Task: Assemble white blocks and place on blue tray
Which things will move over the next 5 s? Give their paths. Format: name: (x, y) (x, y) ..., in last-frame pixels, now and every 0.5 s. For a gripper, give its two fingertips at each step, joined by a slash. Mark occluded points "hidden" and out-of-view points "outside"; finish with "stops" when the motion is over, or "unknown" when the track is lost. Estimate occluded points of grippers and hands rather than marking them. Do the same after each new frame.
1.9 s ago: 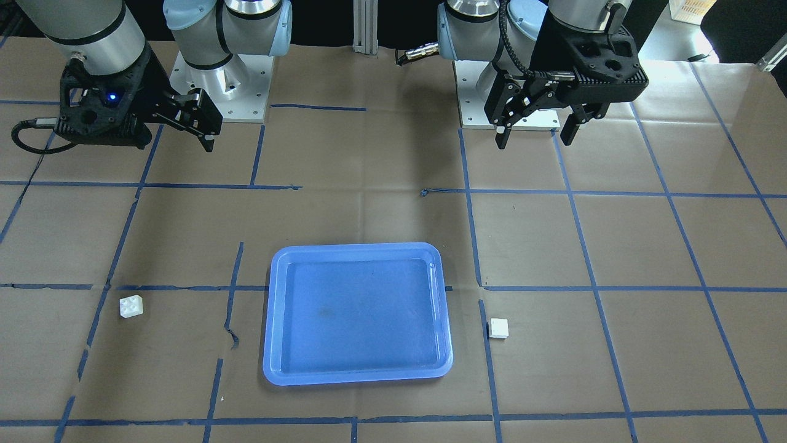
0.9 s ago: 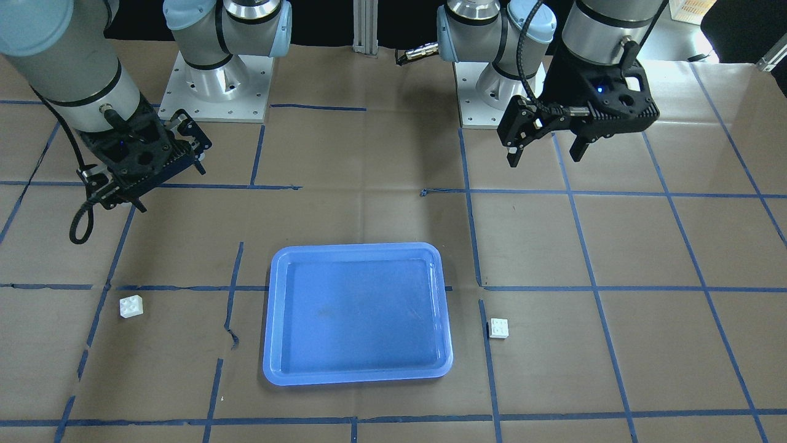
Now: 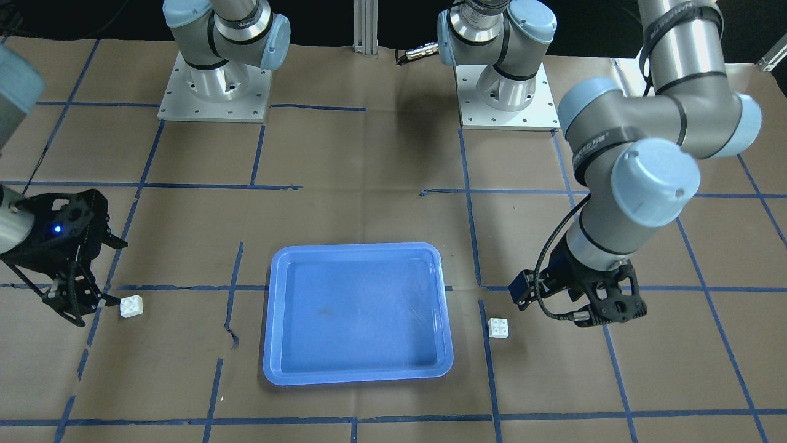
white block: (132, 306) (132, 306) (132, 306) (132, 306) (132, 306) (127, 306) (122, 306) (118, 305) (142, 293) (174, 278) (207, 265)
white block: (498, 329) (498, 329) (498, 329) (498, 329) (498, 329) (459, 320) (416, 310) (373, 301) (365, 298) stops
robot's left gripper: (568, 299)/(521, 308) (547, 335)/(503, 341) (523, 329)/(482, 331) (512, 329)/(485, 329) (507, 329)/(490, 326) (451, 318)/(436, 306) (396, 307)/(390, 291) (365, 308)/(363, 292) (364, 306)/(363, 289) (366, 312)/(363, 273) (406, 265)/(394, 219)
robot's right gripper: (123, 250)/(116, 301) (118, 279)/(121, 323) (119, 285)/(126, 326) (121, 292)/(124, 333) (124, 292)/(126, 330) (127, 296)/(129, 326) (125, 305)/(126, 321) (115, 301)/(114, 319) (131, 278)/(126, 296) (171, 258)/(163, 276) (205, 258)/(198, 275)

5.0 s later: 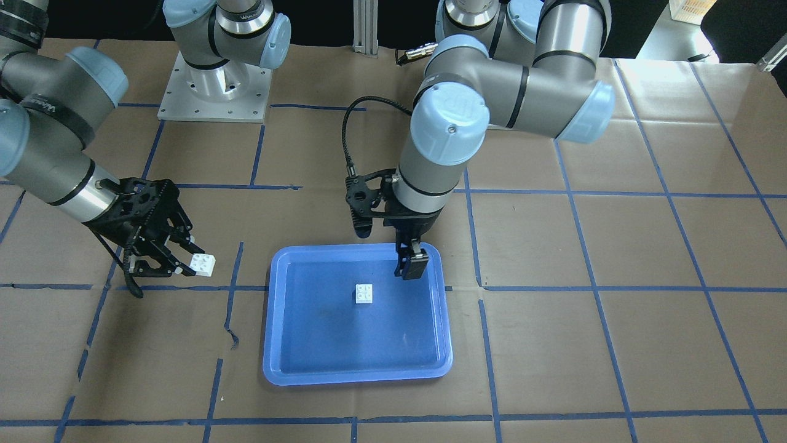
white block: (203, 265) (259, 275) (316, 285) (340, 295) (346, 295) stops
robot's left gripper: (400, 271)/(390, 225) (470, 191)/(447, 144) (521, 156)/(476, 119) (549, 142)/(492, 131) (557, 138)/(500, 139) stops
robot's right gripper: (201, 257)/(193, 274) (275, 268)/(271, 284) (323, 283)/(321, 299) (336, 289)/(335, 305) (346, 286)/(345, 301) (346, 286)/(345, 302) (347, 286)/(345, 301) (347, 286)/(345, 301) (347, 284)/(345, 302) (347, 283)/(345, 303) (345, 272)/(338, 311)

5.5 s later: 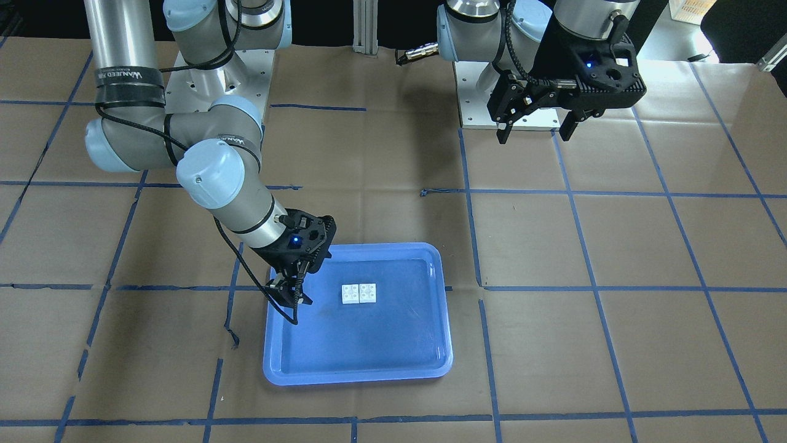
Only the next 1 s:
robot's right gripper: (327, 260)/(309, 302) (284, 243)/(242, 278) (237, 198)/(178, 209)

